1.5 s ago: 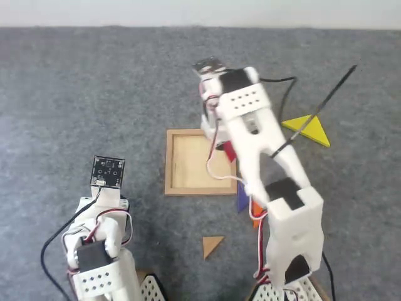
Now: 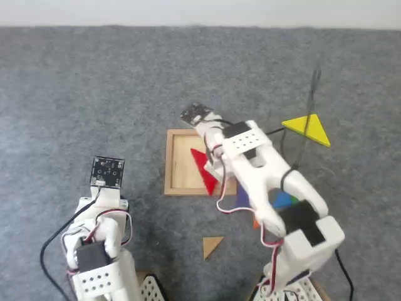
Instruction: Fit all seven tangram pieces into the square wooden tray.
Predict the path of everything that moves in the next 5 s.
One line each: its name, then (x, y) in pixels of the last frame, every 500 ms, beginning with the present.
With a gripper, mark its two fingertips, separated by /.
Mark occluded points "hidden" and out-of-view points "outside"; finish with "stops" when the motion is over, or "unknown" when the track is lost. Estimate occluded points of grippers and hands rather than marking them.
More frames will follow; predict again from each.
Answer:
red triangle: (207, 168) (197, 165) (187, 162) (181, 164) (182, 167) stops
right gripper: (213, 176)/(224, 161) (203, 173)/(214, 159) (194, 170)/(204, 157) (186, 171)/(196, 159) (231, 146)/(245, 139) (290, 121)/(308, 122) (306, 114)/(323, 120) (297, 118)/(317, 119) (273, 140)/(299, 124) (297, 125)/(318, 117) (308, 120)/(324, 122)

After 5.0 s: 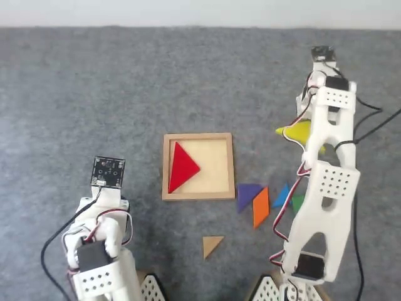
yellow triangle: (303, 134) (302, 136) (301, 138) (303, 139) (306, 149) (307, 155) (307, 155) (307, 155) (307, 155) (307, 152) (307, 149)
right gripper: (308, 120)/(324, 122) (297, 134)/(314, 126) (285, 149)/(304, 130) (287, 140)/(303, 129) (290, 151)/(308, 135) (302, 152)/(321, 137) (319, 147)/(336, 139) (323, 154)/(337, 151) (327, 162)/(338, 163) (327, 156)/(338, 158) (327, 148)/(338, 149)

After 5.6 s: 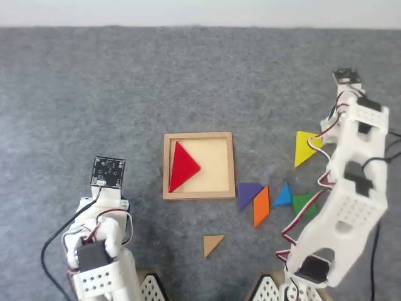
yellow triangle: (308, 145) (306, 148) (304, 151) (303, 153) hidden hidden (305, 154) stops
right gripper: (326, 138)/(338, 139) (305, 135)/(320, 133) (283, 133)/(302, 127) (270, 137)/(290, 127) (291, 168)/(306, 155) (290, 163)/(306, 151) (288, 157)/(305, 147) (286, 156)/(305, 146) (285, 156)/(305, 146) (284, 157)/(305, 146) (284, 160)/(305, 146)

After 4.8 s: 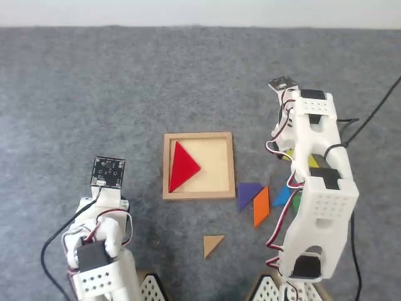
right gripper: (283, 157)/(306, 146) (284, 164)/(305, 147) (285, 170)/(304, 147) (287, 172)/(305, 148) (288, 174)/(305, 149) (289, 174)/(306, 149) (289, 173)/(306, 149) (291, 170)/(306, 148) (289, 169)/(306, 147) (288, 170)/(305, 148) (289, 172)/(306, 148)

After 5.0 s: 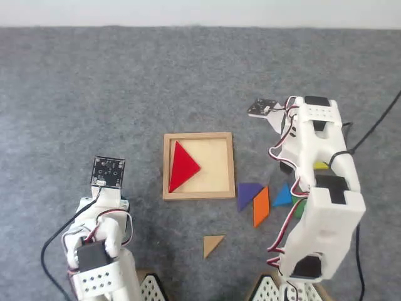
yellow triangle: (307, 159) (307, 160) (307, 160) (306, 158) (305, 157) (302, 158) (300, 160) (301, 160) (301, 158) (301, 157) (299, 142)
right gripper: (289, 172)/(306, 148) (290, 173)/(306, 149) (291, 174)/(307, 149) (293, 170)/(308, 147) (292, 170)/(308, 147) (284, 172)/(304, 149) (278, 168)/(301, 149) (280, 164)/(303, 149) (280, 162)/(303, 147) (280, 161)/(303, 145) (276, 146)/(299, 130)

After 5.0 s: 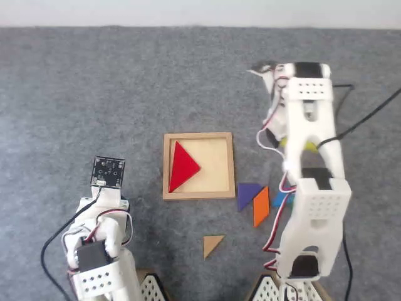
yellow triangle: (299, 142) hidden hidden (213, 144) (206, 147) (204, 148) (204, 148) (200, 151) (195, 155) stops
right gripper: (276, 146)/(299, 130) (218, 157)/(232, 135) (211, 160)/(224, 136) (204, 162)/(215, 137) (202, 170)/(210, 140) (197, 163)/(208, 139) (205, 152)/(216, 140) (207, 153)/(217, 146) (202, 161)/(211, 153) (218, 172)/(227, 165) (227, 186)/(236, 178)

